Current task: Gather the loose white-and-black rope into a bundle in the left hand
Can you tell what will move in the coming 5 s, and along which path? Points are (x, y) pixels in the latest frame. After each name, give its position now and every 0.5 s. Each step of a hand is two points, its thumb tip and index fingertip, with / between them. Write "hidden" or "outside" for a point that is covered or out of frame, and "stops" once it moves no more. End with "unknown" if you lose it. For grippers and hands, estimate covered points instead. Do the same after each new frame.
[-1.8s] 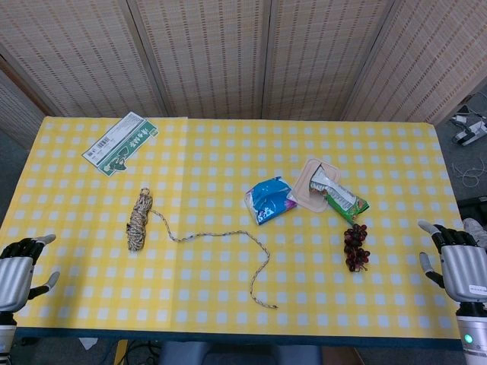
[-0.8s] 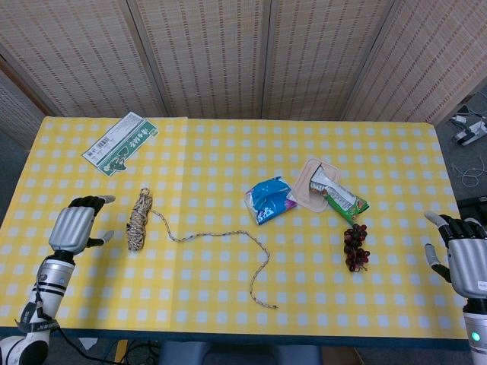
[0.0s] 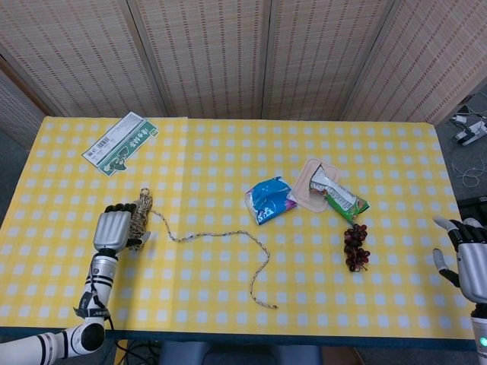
white-and-black rope: (169, 231) (167, 230) (167, 225) (166, 224) (166, 225) (165, 225) (165, 218) (167, 213) stops
left robot hand: (148, 233)/(139, 203) (140, 235)/(136, 203) (130, 226)/(130, 197) (133, 226)/(130, 202) (131, 224)/(127, 205) (128, 220)/(124, 205) (132, 210)/(126, 195) (139, 204)/(131, 189) (142, 204)/(134, 189) (143, 207)/(135, 191) (143, 209)/(135, 192)
right robot hand: (436, 249)/(435, 218) (437, 252)/(435, 221) (441, 255)/(440, 222) (443, 256)/(443, 224) (444, 257)/(444, 225) (446, 257)/(446, 225) (428, 254)/(425, 223) (365, 250)/(357, 228) (301, 253)/(294, 240) (274, 255)/(271, 244) (263, 254)/(259, 243)

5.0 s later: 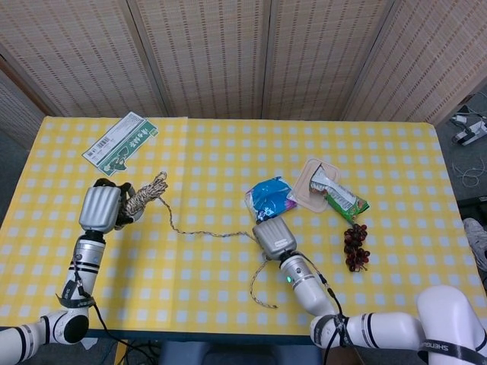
blue packet: (270, 200) (270, 200) (270, 200) (270, 200) (270, 199) (269, 196) (269, 193) (268, 186) (267, 182) stops
left robot hand: (143, 209)/(135, 192) (139, 211)/(131, 194) (140, 211)/(132, 195) (141, 211)/(132, 195) (140, 212)/(131, 196) (139, 212)/(130, 196) (138, 212)/(129, 196) (135, 213)/(127, 197) stops
right robot hand: (263, 254)/(259, 243) (263, 255)/(259, 243) (267, 251)/(262, 241) (268, 249)/(263, 239) (267, 247)/(262, 238) (269, 244)/(264, 235) (270, 240)/(265, 231) (269, 235)/(265, 227) (269, 237)/(264, 227) stops

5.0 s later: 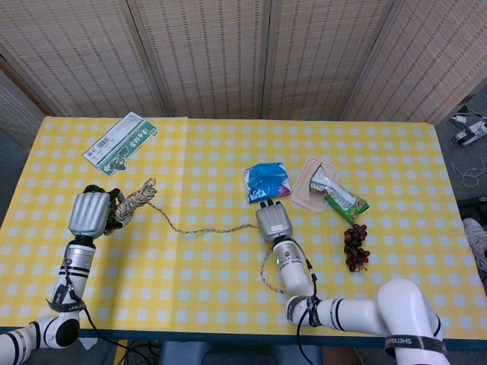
white-and-black rope: (160, 215) (160, 216) (159, 216) (159, 216) (159, 213) (160, 203) (174, 195) (199, 199) (212, 203) (205, 196) (190, 183)
left robot hand: (132, 214)/(124, 198) (132, 214)/(124, 199) (132, 214)/(124, 199) (132, 214)/(123, 199) (130, 211)/(123, 196) (134, 202)/(127, 186) (157, 196)/(152, 180) (191, 205)/(185, 186) (207, 213)/(202, 191) (201, 207)/(197, 186) (186, 192)/(179, 170)
right robot hand: (267, 238)/(263, 228) (266, 237)/(262, 228) (266, 236)/(262, 228) (265, 236)/(262, 228) (264, 235)/(260, 226) (256, 231)/(252, 223) (230, 220)/(225, 212) (204, 193)/(200, 184) (211, 170)/(207, 162) (233, 165)/(231, 157) (242, 178)/(240, 171)

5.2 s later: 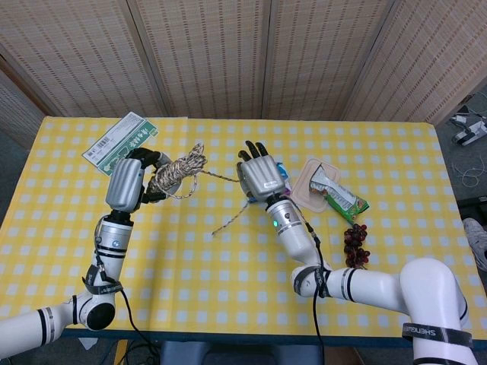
white-and-black rope: (184, 178) (168, 167) (154, 161) (155, 165) (177, 185) (196, 200) (205, 205) (200, 198) (193, 188) (184, 175) (173, 165)
left robot hand: (179, 186)/(170, 163) (161, 172)/(150, 153) (145, 165)/(134, 147) (142, 169)/(134, 152) (167, 190)/(162, 172) (190, 208)/(184, 189) (200, 217)/(198, 194) (197, 212)/(194, 189) (191, 202)/(186, 178) (180, 191)/(174, 165) (167, 179)/(161, 154)
right robot hand: (243, 186)/(240, 179) (239, 205)/(236, 198) (230, 223)/(225, 216) (213, 229)/(207, 223) (192, 212)/(186, 205) (184, 193)/(180, 186) (197, 173)/(195, 167) (216, 163)/(214, 159) (224, 171)/(222, 165) (226, 185)/(224, 180) (225, 195)/(223, 191)

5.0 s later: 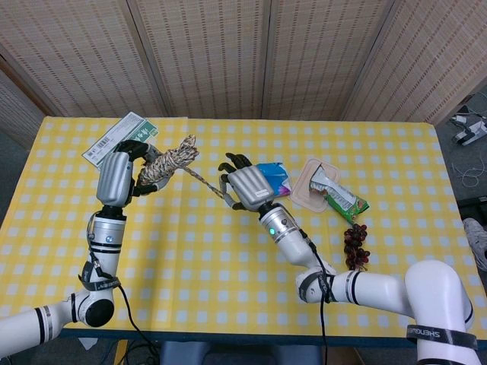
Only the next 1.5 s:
white-and-black rope: (173, 165) (167, 164) (161, 164) (161, 167)
right robot hand: (225, 195)/(223, 191) (225, 201)/(217, 183) (239, 201)/(221, 161) (256, 198)/(237, 154)

